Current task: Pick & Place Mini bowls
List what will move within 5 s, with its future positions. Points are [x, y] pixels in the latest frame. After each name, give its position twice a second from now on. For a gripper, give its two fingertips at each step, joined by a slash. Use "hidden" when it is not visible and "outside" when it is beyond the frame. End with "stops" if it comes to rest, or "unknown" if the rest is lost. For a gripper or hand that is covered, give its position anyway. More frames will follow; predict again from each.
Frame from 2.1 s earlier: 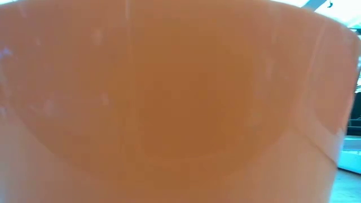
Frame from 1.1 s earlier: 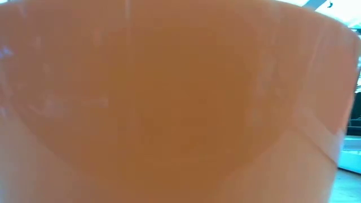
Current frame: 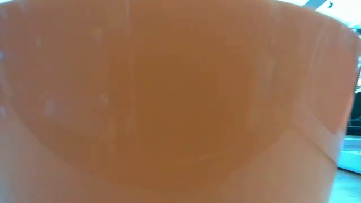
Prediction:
orange mini bowl: [174, 106] [160, 98] [124, 79] [116, 79] [135, 54] [210, 55] [223, 74] [224, 95] [224, 116] [224, 124] [225, 127]
left gripper: outside outside outside outside outside [186, 61]/[183, 64] [207, 79]/[204, 81] [208, 99]/[204, 100] [209, 118]/[205, 119] [207, 119]/[208, 119] [203, 105]/[209, 103]

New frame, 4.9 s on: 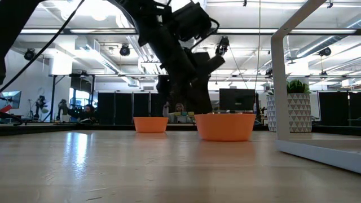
orange mini bowl: [225, 127] [225, 127] [225, 127] [225, 127] [225, 127] [225, 127] [225, 127] [225, 127] [225, 127] [225, 127] [226, 119]
left gripper: [205, 116]/[211, 115] [196, 58]/[201, 55] outside outside outside outside outside outside outside outside outside
right gripper: outside outside [267, 39]/[263, 37] [262, 48]/[258, 46] [255, 63]/[251, 62] [248, 79]/[243, 78] [240, 92]/[236, 91] [245, 103]/[240, 101] [249, 113]/[243, 112] [249, 120]/[244, 119] [247, 114]/[244, 114]

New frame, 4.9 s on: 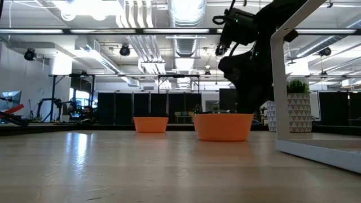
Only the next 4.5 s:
orange mini bowl: [223, 127] [238, 89] [253, 51] [307, 33] [354, 27] hidden hidden hidden hidden hidden
right gripper: [245, 122]/[242, 121] [255, 84]/[251, 85] [264, 47]/[261, 49] outside outside outside outside outside outside outside

